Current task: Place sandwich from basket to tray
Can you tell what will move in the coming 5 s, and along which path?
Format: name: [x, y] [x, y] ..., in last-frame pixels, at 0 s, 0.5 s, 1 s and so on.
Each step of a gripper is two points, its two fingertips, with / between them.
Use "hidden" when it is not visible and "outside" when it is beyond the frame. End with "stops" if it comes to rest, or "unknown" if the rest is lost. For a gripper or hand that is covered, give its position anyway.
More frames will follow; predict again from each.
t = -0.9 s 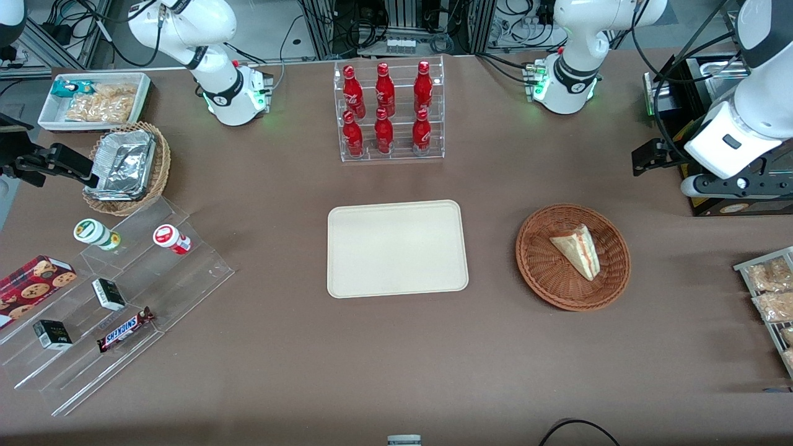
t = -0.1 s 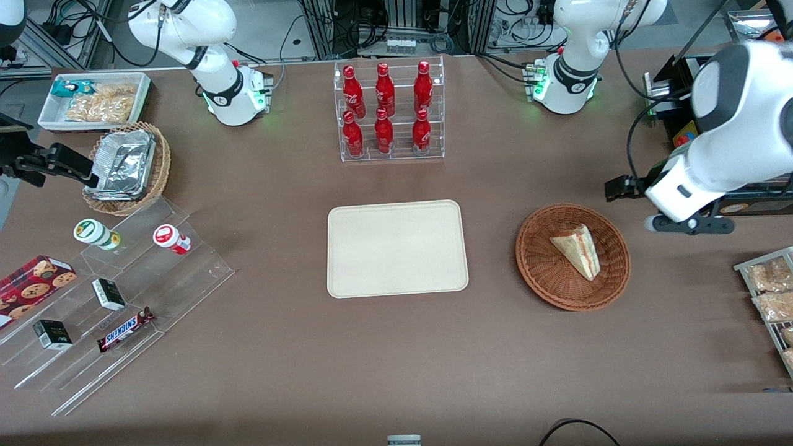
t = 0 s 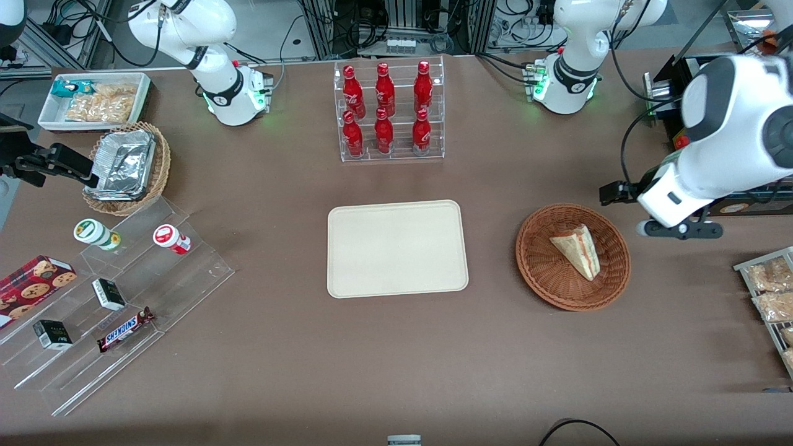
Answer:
wrapped triangular sandwich: [577, 250] [577, 250] [577, 250] [577, 250] [571, 249] [562, 248] [538, 248] [478, 250] [419, 251] [397, 251] [396, 251]
gripper: [605, 201]/[648, 202] [587, 218]/[625, 216] [583, 238]/[610, 218] [573, 247]/[596, 224] [567, 249]/[586, 229] [576, 242]/[583, 236] [542, 237]/[547, 236] [469, 247]/[474, 246] [408, 239]/[413, 239] [394, 236]/[402, 235] [387, 240]/[419, 235]

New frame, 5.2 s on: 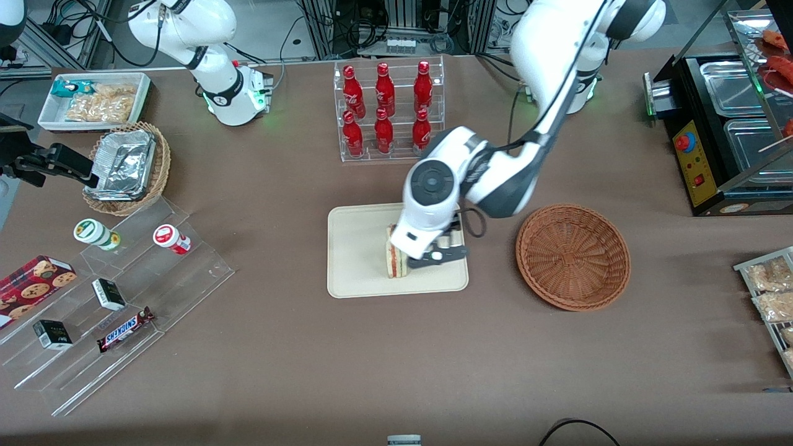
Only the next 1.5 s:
gripper: [406, 241]/[442, 233] [477, 254]/[514, 241] [535, 237]/[575, 229] [597, 200]/[642, 198]

